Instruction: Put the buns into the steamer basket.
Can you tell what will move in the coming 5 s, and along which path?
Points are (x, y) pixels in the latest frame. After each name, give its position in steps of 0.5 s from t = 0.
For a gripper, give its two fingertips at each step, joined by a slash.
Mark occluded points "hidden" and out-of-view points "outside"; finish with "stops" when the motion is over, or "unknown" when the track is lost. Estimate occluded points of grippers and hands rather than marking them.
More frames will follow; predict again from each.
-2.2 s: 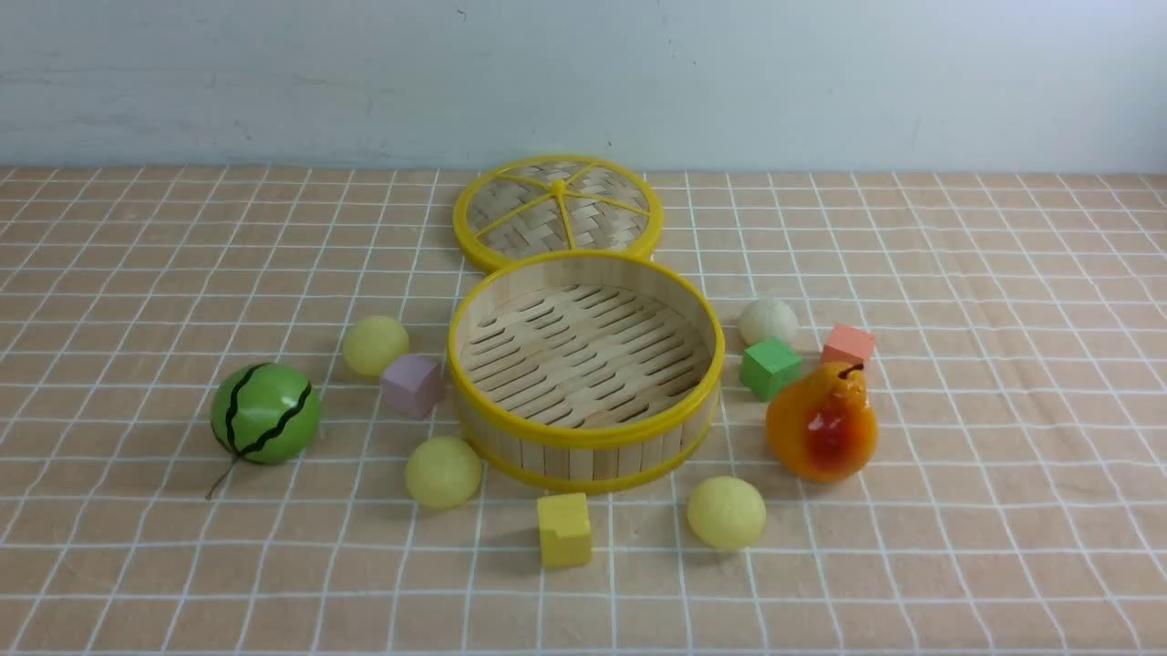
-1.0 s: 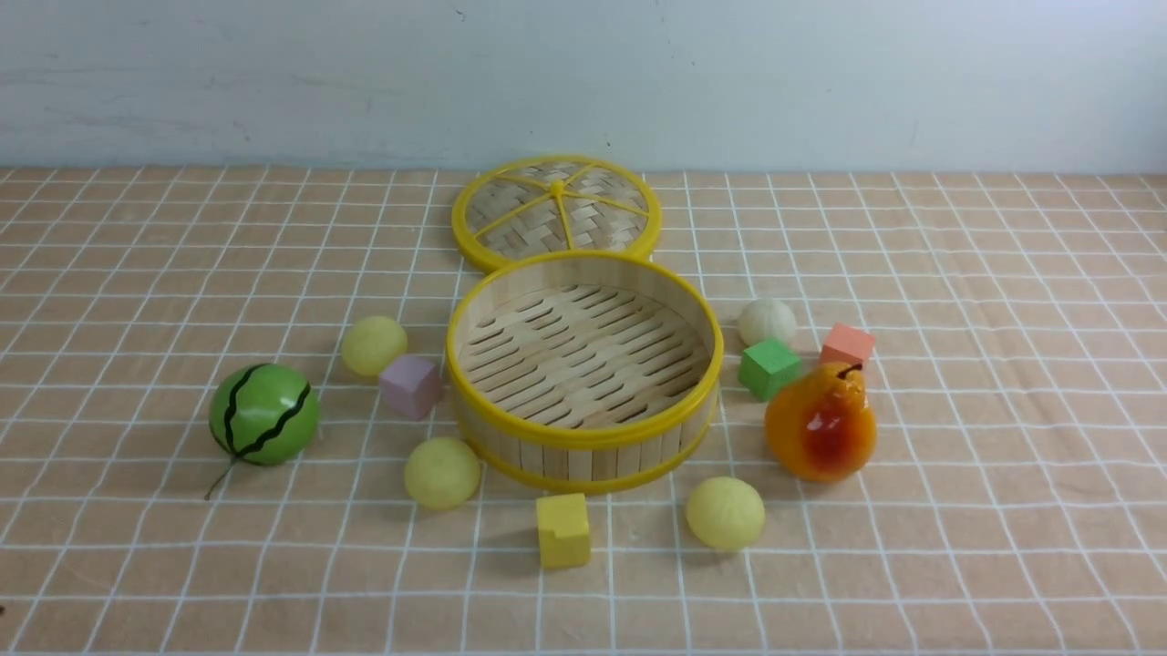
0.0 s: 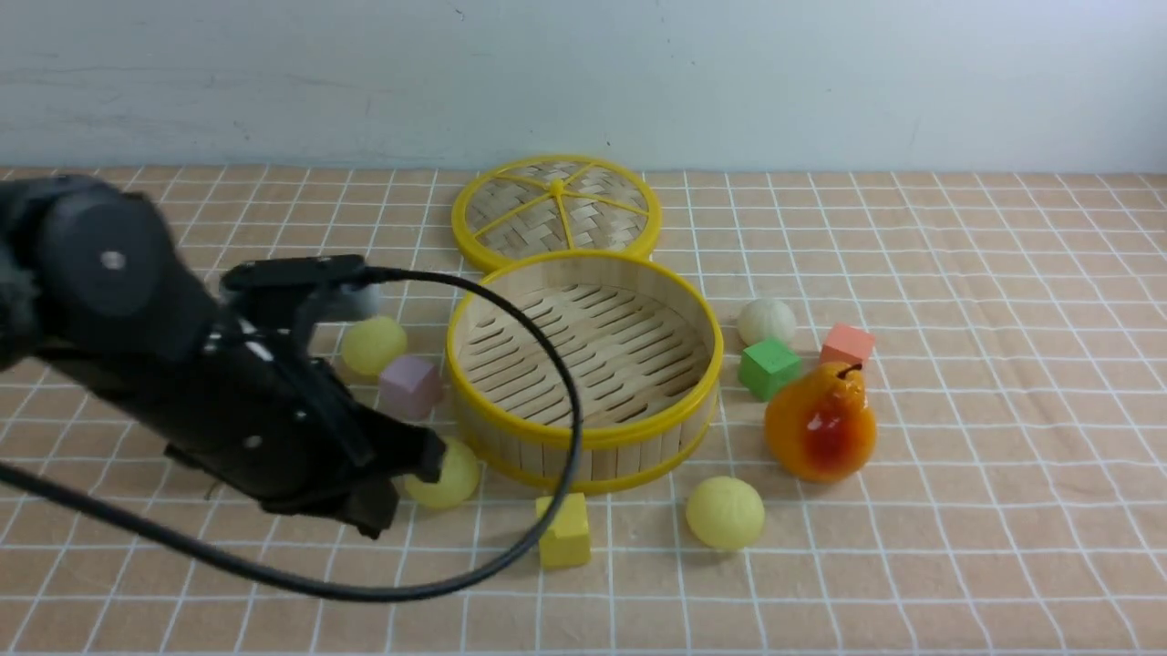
yellow bun: (443, 472) (443, 472) (442, 474) (441, 458) (460, 385) (552, 378) stops
yellow bun: (376, 346) hidden hidden hidden (376, 346) (376, 346) (376, 346) (376, 346) (376, 324) (376, 296) (430, 293)
robot's left gripper: (379, 508)/(379, 509) (433, 456)/(455, 462) (430, 447)/(465, 459) (446, 465)/(448, 466) (475, 339)/(475, 339) (561, 363)/(564, 364) (483, 275)/(544, 293) (353, 290)/(388, 295) (358, 324)/(397, 331) (374, 333)/(376, 334) (466, 246)/(466, 246)

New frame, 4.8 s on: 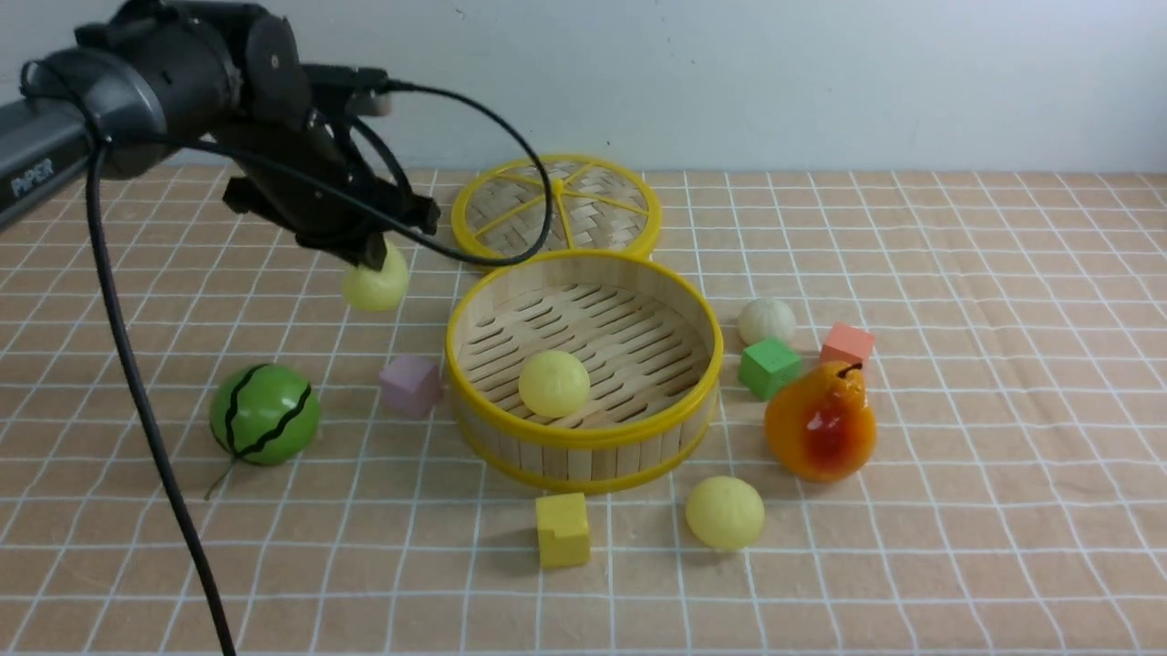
yellow bun: (376, 279) (512, 315) stops
robot's left gripper: (384, 260)/(384, 260) (519, 290)/(530, 293) (457, 186)/(509, 193) (238, 262)/(239, 262) (98, 556)/(98, 556) (134, 637)/(134, 637) stops
robot's right gripper: outside outside outside outside outside outside outside (967, 480)/(970, 479) (718, 495)/(745, 481) (704, 483)/(744, 469) (711, 494)/(723, 490)

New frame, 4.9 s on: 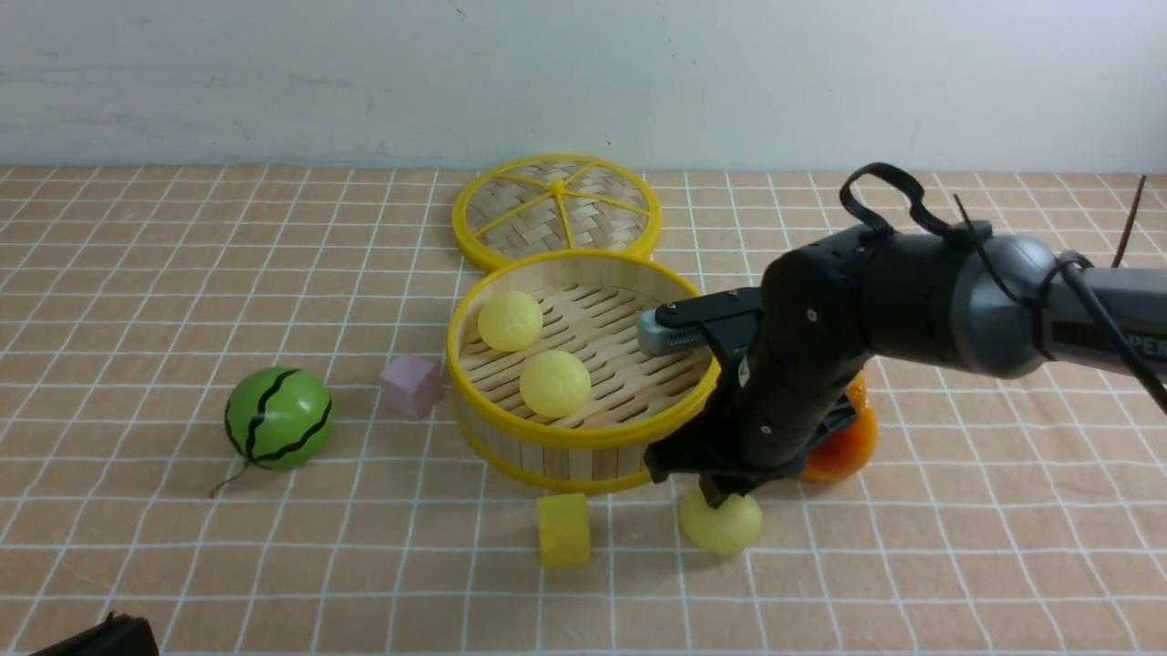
yellow bun: (720, 518) (673, 407) (646, 372) (631, 388) stops
white bun: hidden (768, 324) (768, 324) (768, 324) (768, 324) (771, 324) (768, 320) (767, 302) (734, 273) (628, 308) (606, 315)
robot's right gripper: (701, 494)/(727, 486) (698, 387)/(700, 386) (625, 369)/(636, 366) (673, 280)/(734, 265) (749, 297)/(784, 298) (753, 309)/(786, 308) (763, 309)/(772, 309) (775, 288)/(777, 288) (711, 227)/(714, 226) (600, 287)/(619, 281) (678, 247)/(729, 230)

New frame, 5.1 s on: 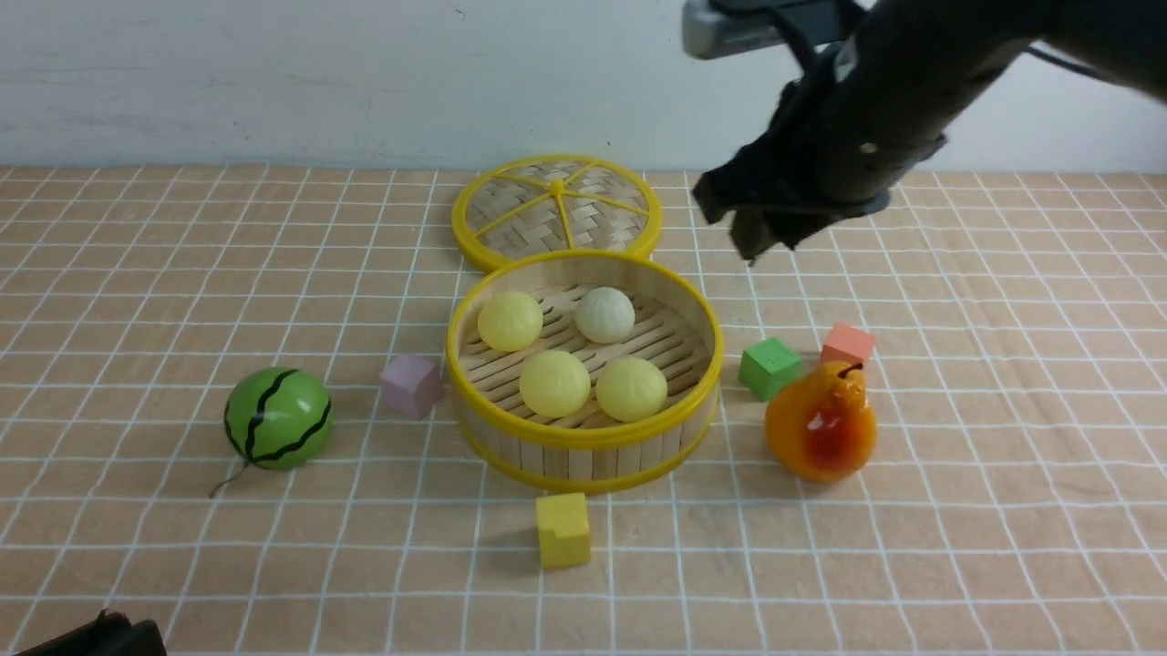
robot's left gripper: (123, 637)/(149, 645) (122, 637)/(150, 646) (121, 637)/(151, 646) (120, 636)/(152, 646) (120, 638)/(153, 648) (119, 638)/(155, 648) (2, 606)/(11, 605) outside stops
robot's right gripper: (736, 244)/(776, 231) (1032, 439)/(1032, 439) outside outside outside stops

